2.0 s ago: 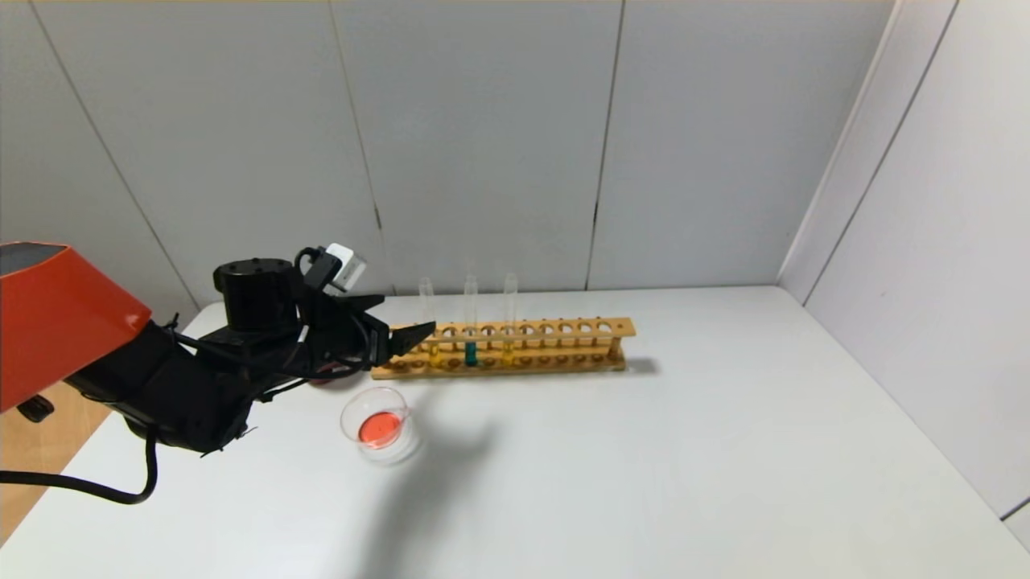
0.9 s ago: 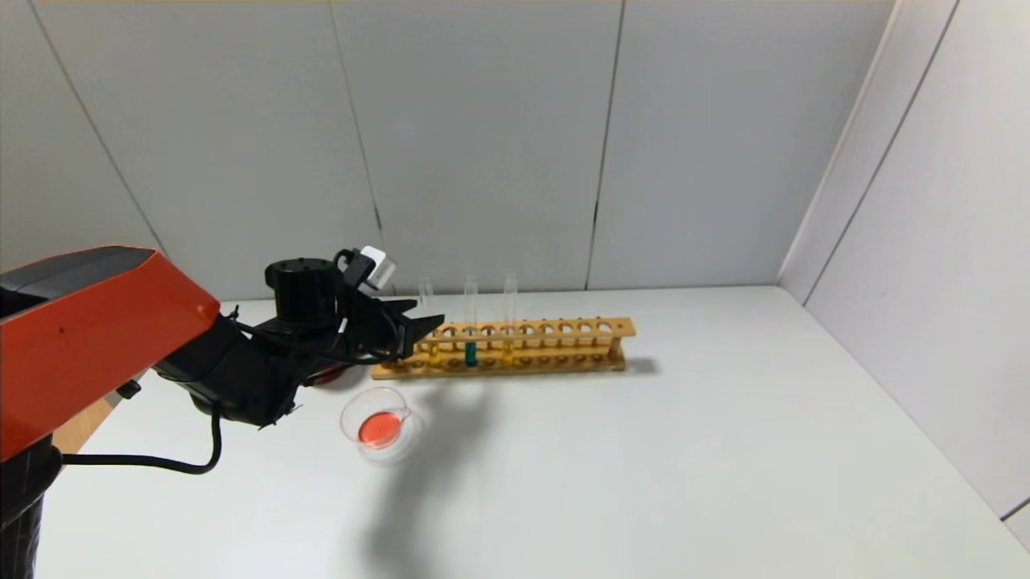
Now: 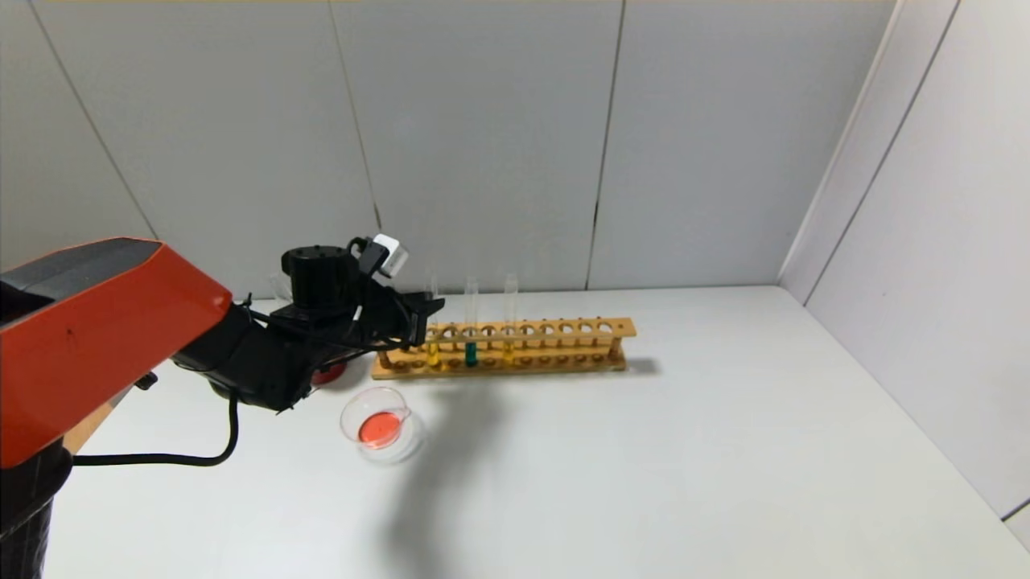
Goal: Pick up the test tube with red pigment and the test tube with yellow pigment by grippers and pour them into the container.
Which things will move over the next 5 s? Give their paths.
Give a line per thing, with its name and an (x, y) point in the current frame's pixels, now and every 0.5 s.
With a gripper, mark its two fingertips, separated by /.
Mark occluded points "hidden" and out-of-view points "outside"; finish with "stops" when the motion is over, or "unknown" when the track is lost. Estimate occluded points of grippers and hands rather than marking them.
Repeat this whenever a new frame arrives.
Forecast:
test tube with yellow pigment: (433, 320) (419, 245) (367, 271) (313, 304) (266, 333) hidden hidden hidden hidden hidden hidden
robot's left gripper: (439, 302)/(446, 305) (424, 224)/(431, 227) (366, 170)/(375, 174) (279, 243)/(289, 251) (276, 317)/(284, 327) (272, 359)/(277, 370) (268, 371)/(269, 383) (296, 369)/(297, 381) (302, 366)/(301, 378) (311, 360)/(311, 372) (313, 367)/(311, 379)

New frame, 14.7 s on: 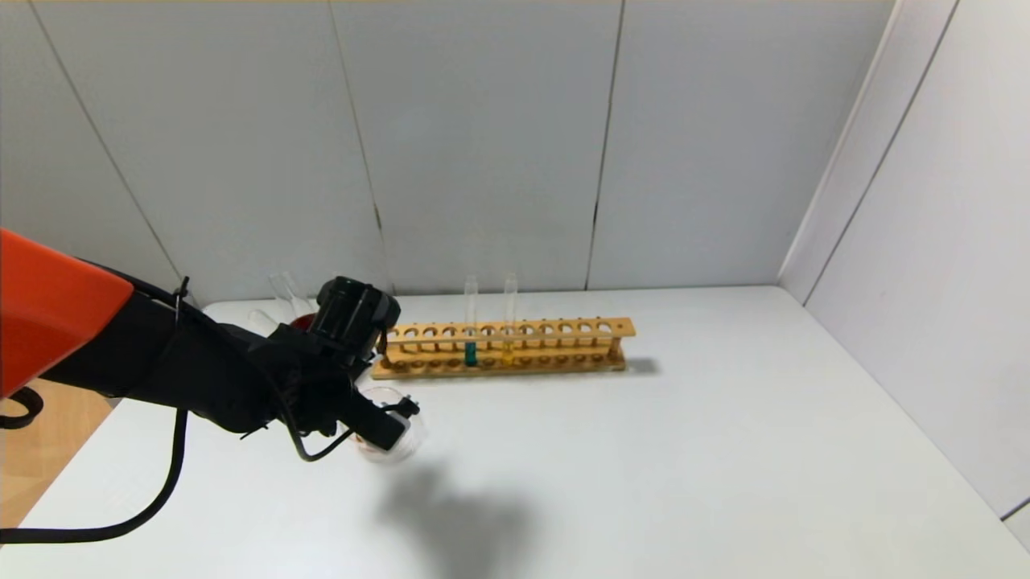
test tube with yellow pigment: (315, 357) (315, 353) (312, 351) (311, 350) (311, 344) (309, 339) (306, 333) (309, 318) (310, 320) hidden hidden
robot's left gripper: (335, 373)/(327, 382) (338, 367)/(329, 376) (336, 370)/(327, 379) (334, 368)/(324, 376) (333, 364)/(324, 372) (334, 360)/(324, 368) (332, 356)/(321, 364) (331, 342)/(319, 350) (335, 344)/(324, 351) (336, 339)/(325, 348) (335, 379)/(333, 392)

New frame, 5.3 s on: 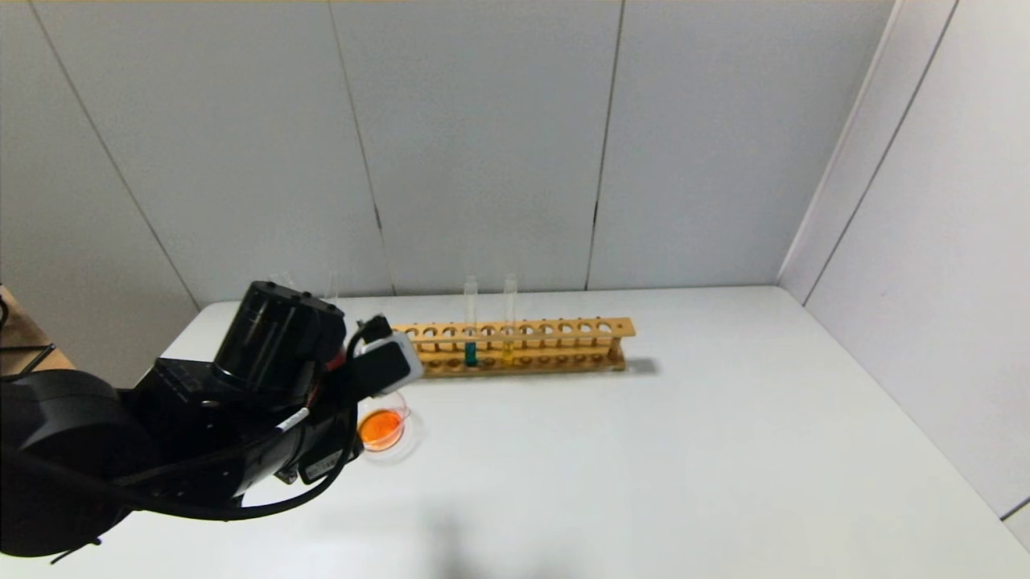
test tube with yellow pigment: hidden hidden (289, 345) (282, 293) (286, 275) (293, 280) (299, 285) (306, 297) (309, 306) (310, 313) (310, 320)
robot's left gripper: (344, 390)/(349, 403) (319, 400)/(331, 408) (282, 309)/(295, 311) (277, 265)/(289, 265) (283, 249)/(294, 249) (289, 256)/(298, 255) (296, 259)/(305, 259) (304, 272)/(313, 271) (306, 278)/(314, 278) (300, 284)/(321, 284) (281, 275)/(336, 275)

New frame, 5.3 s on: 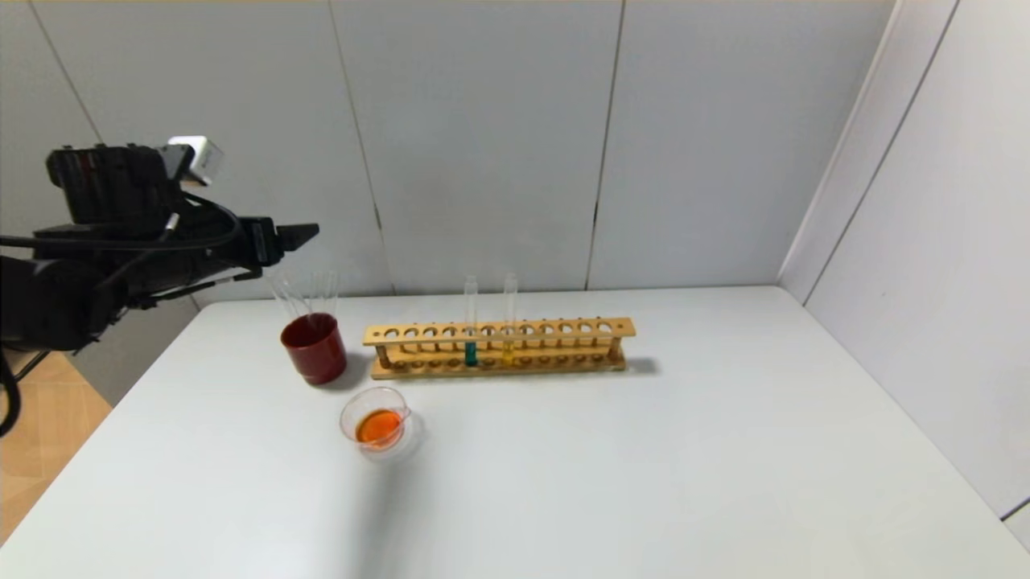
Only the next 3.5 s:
robot's left gripper: (246, 227)/(311, 227) (89, 174)/(186, 172) outside outside outside outside outside outside

